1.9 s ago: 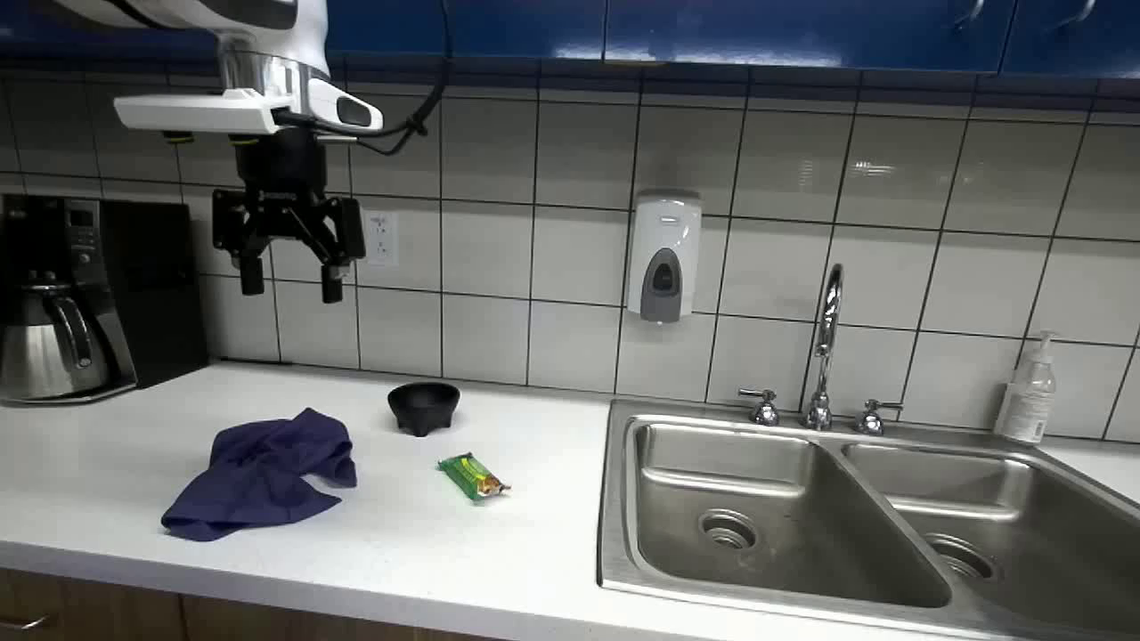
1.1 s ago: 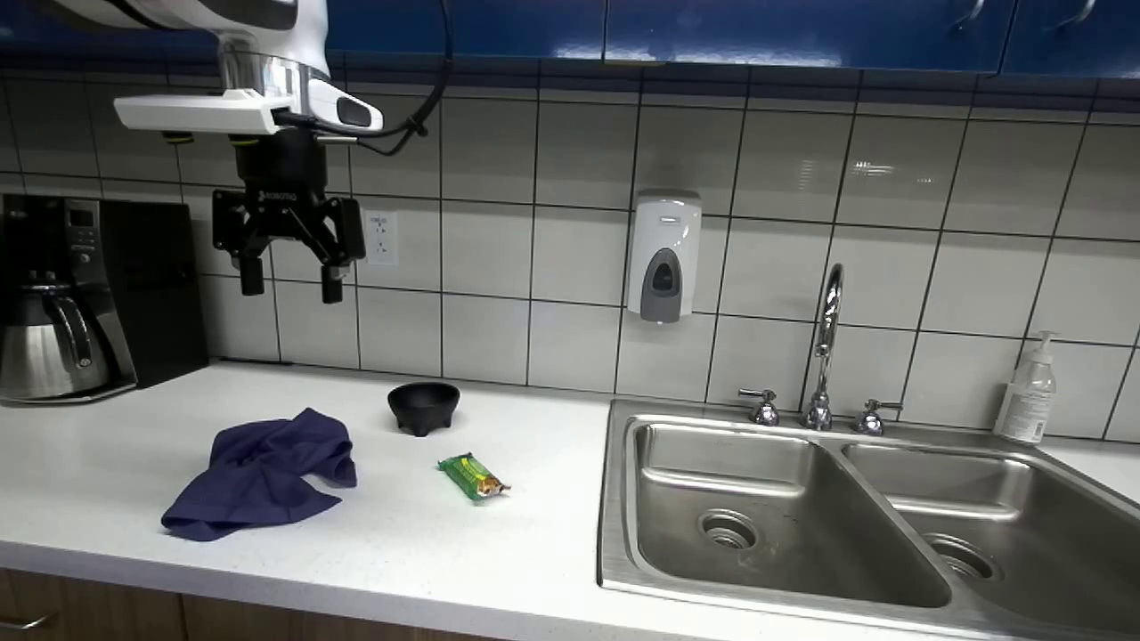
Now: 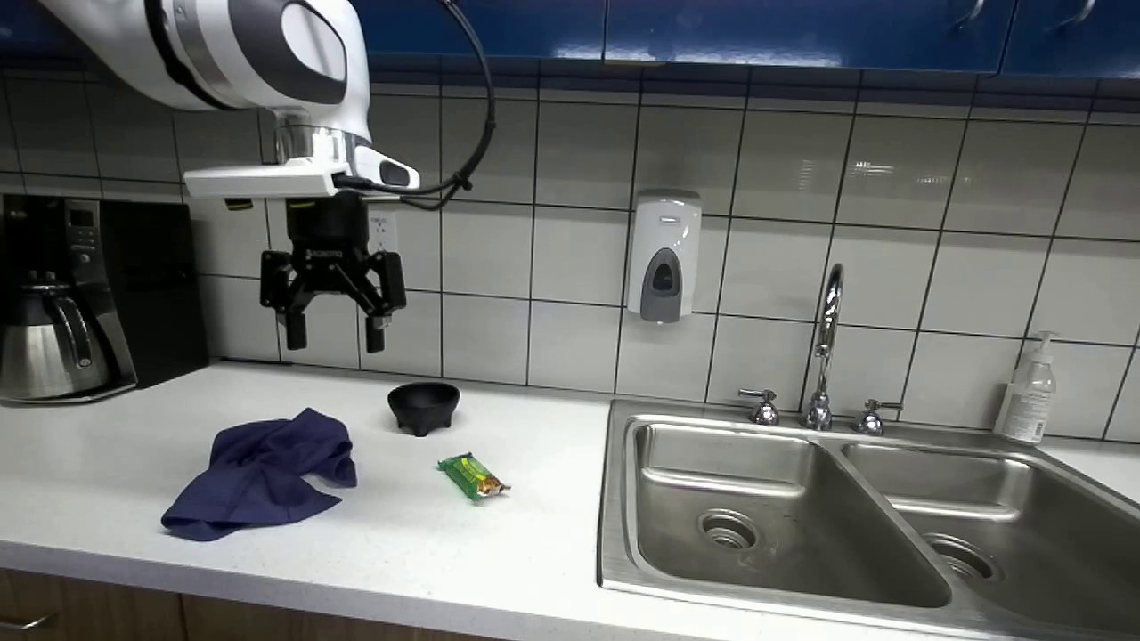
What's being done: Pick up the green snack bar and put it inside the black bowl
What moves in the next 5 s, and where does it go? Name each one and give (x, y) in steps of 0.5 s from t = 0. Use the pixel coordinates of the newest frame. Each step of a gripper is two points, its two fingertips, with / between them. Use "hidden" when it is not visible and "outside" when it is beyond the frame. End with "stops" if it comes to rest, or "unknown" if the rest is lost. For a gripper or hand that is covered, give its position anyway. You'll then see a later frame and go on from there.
gripper: (375, 351)/(300, 349) (422, 396)/(348, 398) (465, 405)/(391, 408) (506, 402)/(439, 410) (519, 420)/(460, 433) (514, 447)/(457, 460) (504, 443)/(450, 458) (499, 454)/(445, 470) (498, 466)/(444, 482) stops

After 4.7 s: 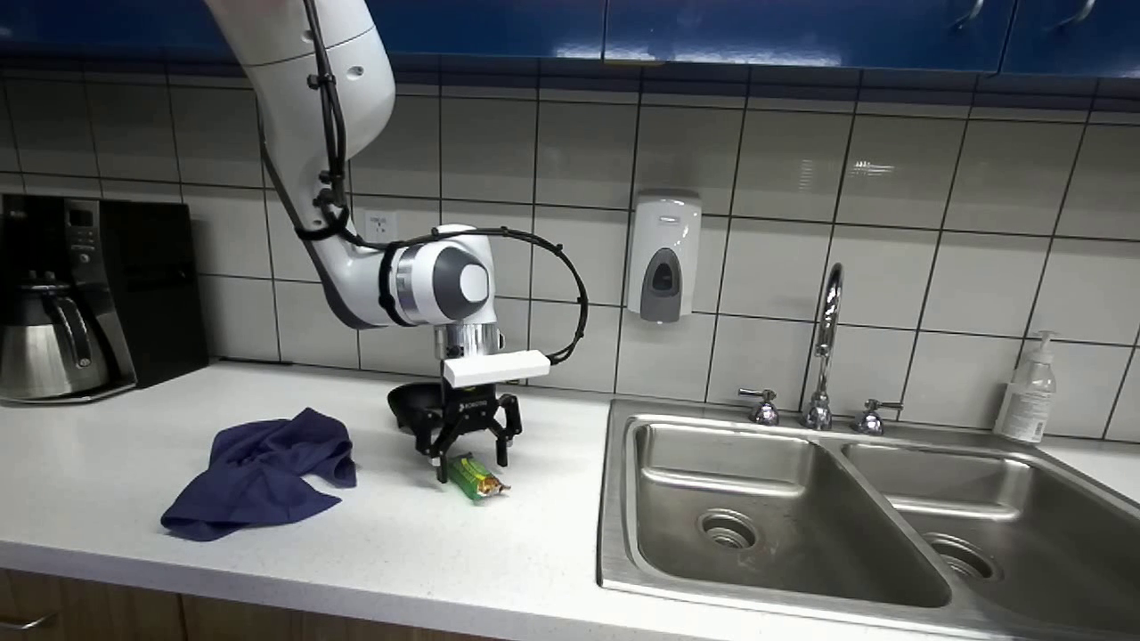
green snack bar: (472, 477) (472, 477) (472, 477) (472, 477) (476, 476) (479, 466) (476, 440) (465, 416) (455, 403) (444, 394) (436, 390)
gripper: (499, 467)/(445, 483) (493, 469)/(439, 485) (492, 468)/(438, 484) (492, 468)/(444, 483) (482, 476)/(459, 483) (484, 472)/(461, 479) (487, 439)/(463, 446) (471, 419)/(448, 425) (465, 402)/(442, 409) (455, 392)/(432, 398) (446, 391)/(423, 396)

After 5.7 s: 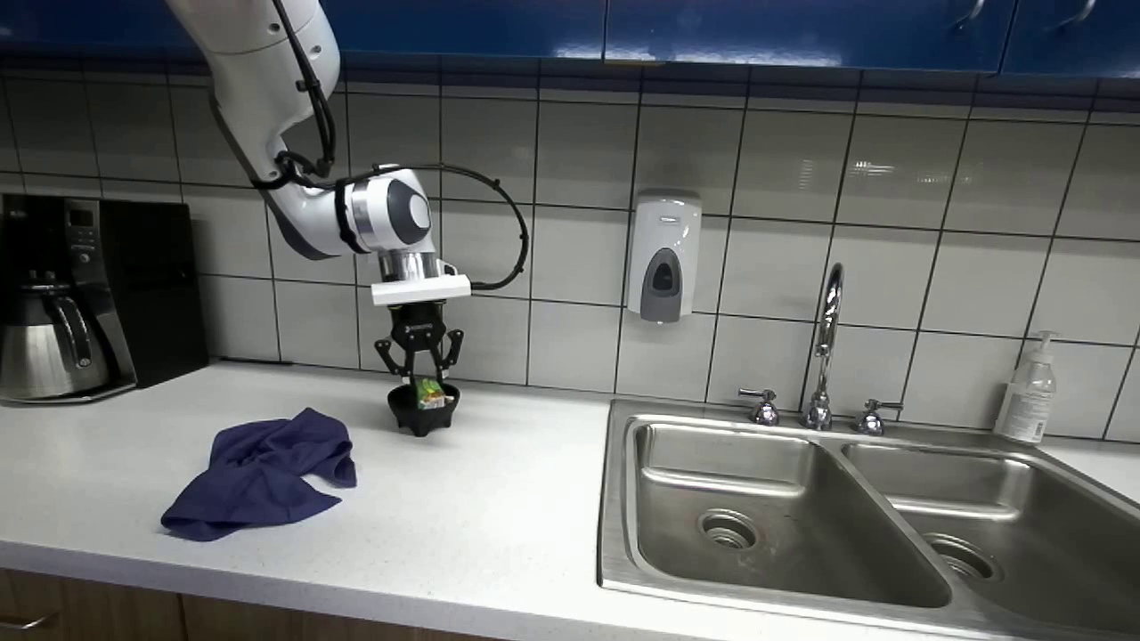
gripper: (440, 394)/(417, 398) (435, 383)/(412, 388) (435, 389)/(413, 393) (438, 391)/(410, 396) (449, 381)/(397, 389) (455, 387)/(403, 392) (461, 386)/(407, 391) (444, 383)/(385, 388) (422, 403)/(355, 407) (382, 428)/(305, 429) (378, 413)/(302, 413)

